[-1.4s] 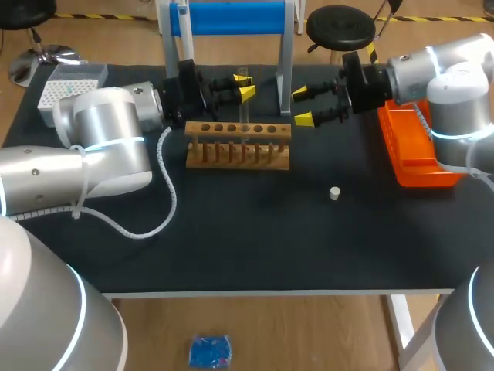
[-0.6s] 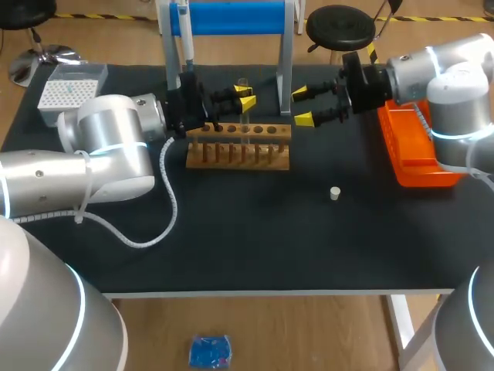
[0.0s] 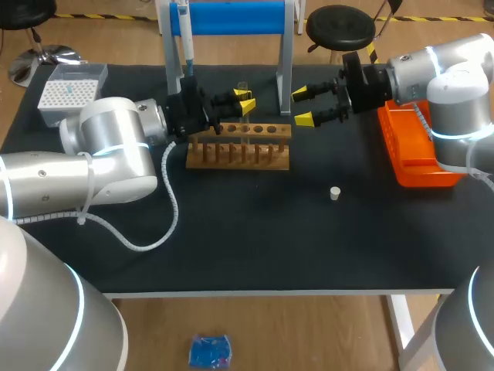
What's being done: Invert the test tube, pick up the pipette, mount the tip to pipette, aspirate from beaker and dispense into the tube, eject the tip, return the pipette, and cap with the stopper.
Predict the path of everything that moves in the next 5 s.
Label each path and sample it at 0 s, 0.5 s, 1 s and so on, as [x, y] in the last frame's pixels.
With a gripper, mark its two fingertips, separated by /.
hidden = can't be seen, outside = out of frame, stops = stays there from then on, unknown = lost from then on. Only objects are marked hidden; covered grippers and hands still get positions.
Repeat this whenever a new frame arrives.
robot's left gripper: [252, 95]/[255, 100] [254, 97]/[257, 105] [252, 74]/[259, 102] [221, 58]/[227, 89] [198, 52]/[205, 86] [120, 61]/[138, 84] [61, 80]/[89, 93] [44, 89]/[78, 96] [30, 96]/[65, 96] [38, 93]/[72, 92] [34, 92]/[69, 92]

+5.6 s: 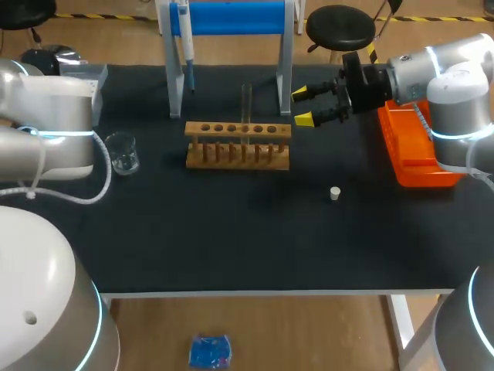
robot's left gripper: [52, 94]/[85, 93] [55, 89]/[89, 88] [59, 86]/[85, 85] [58, 87]/[84, 86] [65, 87]/[77, 87] [69, 87]/[74, 87] [69, 89]/[71, 89] [60, 89]/[80, 89] [59, 86]/[81, 86] [62, 84]/[79, 84] [63, 85]/[77, 85]

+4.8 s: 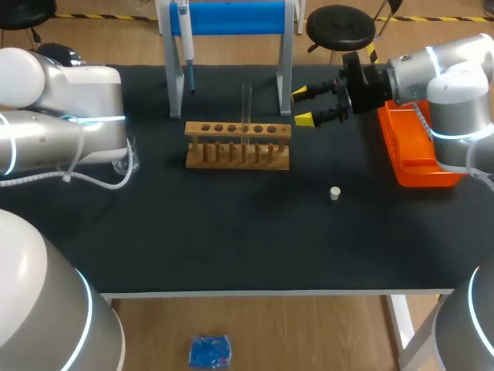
translucent blue pipette tip: hidden hidden hidden hidden hidden hidden hidden hidden [66, 63] [83, 64] [105, 67]
robot's left gripper: [62, 85]/[78, 85] [67, 86]/[73, 85] [68, 86]/[71, 86] [67, 84]/[69, 84] [65, 78]/[68, 78] [64, 68]/[66, 68] [67, 53]/[69, 54] [66, 48]/[68, 49] [57, 49]/[59, 49] [94, 42]/[96, 43] [109, 53]/[110, 54]

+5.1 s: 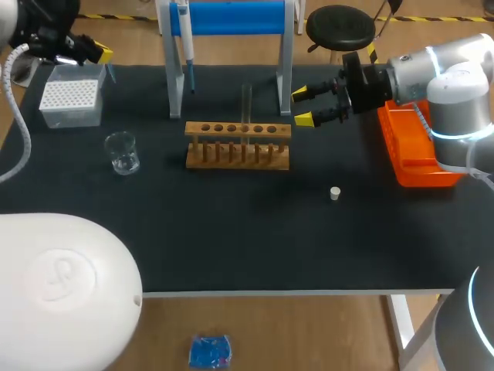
translucent blue pipette tip: [110, 67] [143, 78] [205, 95] [225, 111] [237, 120] [249, 128] [262, 136] stops
robot's left gripper: [109, 52]/[110, 54] [137, 62]/[138, 64] [206, 80]/[207, 82] [230, 107]/[231, 108] [236, 106]/[237, 108] [256, 121]/[257, 123] [266, 127]/[267, 128] stops
robot's right gripper: [293, 121]/[290, 100] [293, 121]/[290, 100] [293, 121]/[290, 100] [293, 121]/[290, 100] [293, 121]/[290, 100] [293, 121]/[290, 100] [293, 121]/[290, 100] [305, 114]/[299, 90] [297, 149]/[288, 119] [272, 157]/[263, 126] [258, 157]/[250, 130]

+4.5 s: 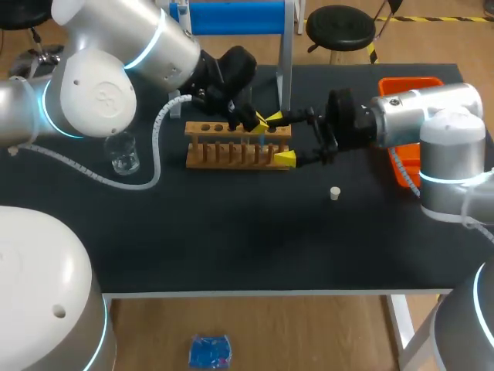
translucent blue pipette tip: [262, 136] [262, 136] [262, 137] [263, 136] [268, 134] [296, 128] [313, 134] [314, 139] stops
robot's left gripper: [266, 127]/[266, 129] [266, 127]/[266, 129] [266, 127]/[266, 129] [266, 127]/[266, 129] [263, 120]/[269, 136] [261, 114]/[272, 142] [261, 114]/[272, 142] [261, 114]/[272, 142] [259, 113]/[271, 141] [170, 83]/[194, 101] [152, 66]/[181, 82]
robot's right gripper: [272, 157]/[263, 126] [258, 157]/[250, 130] [254, 146]/[251, 136] [253, 142]/[253, 140] [258, 138]/[258, 136] [289, 126]/[288, 124] [304, 137]/[304, 135] stops

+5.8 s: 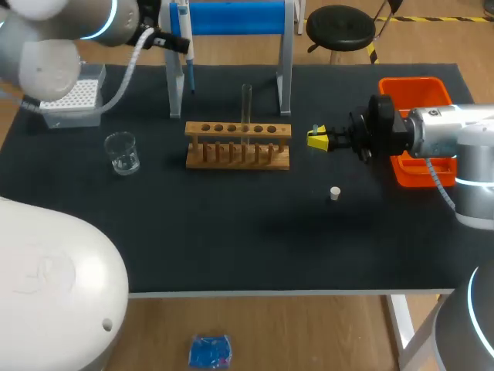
white and blue pipette: [187, 40] [187, 40] [187, 40] [187, 40] [187, 40] [187, 40] [187, 40] [187, 40] [188, 39] [187, 32] [185, 25]
robot's left gripper: [150, 38]/[185, 46] [176, 32]/[212, 36] [173, 31]/[210, 33] [171, 27]/[207, 25] [171, 20]/[207, 19] [174, 20]/[207, 19] [180, 22]/[198, 21] [174, 22]/[202, 21] [183, 23]/[193, 23] [181, 21]/[191, 21] [179, 5]/[189, 5]

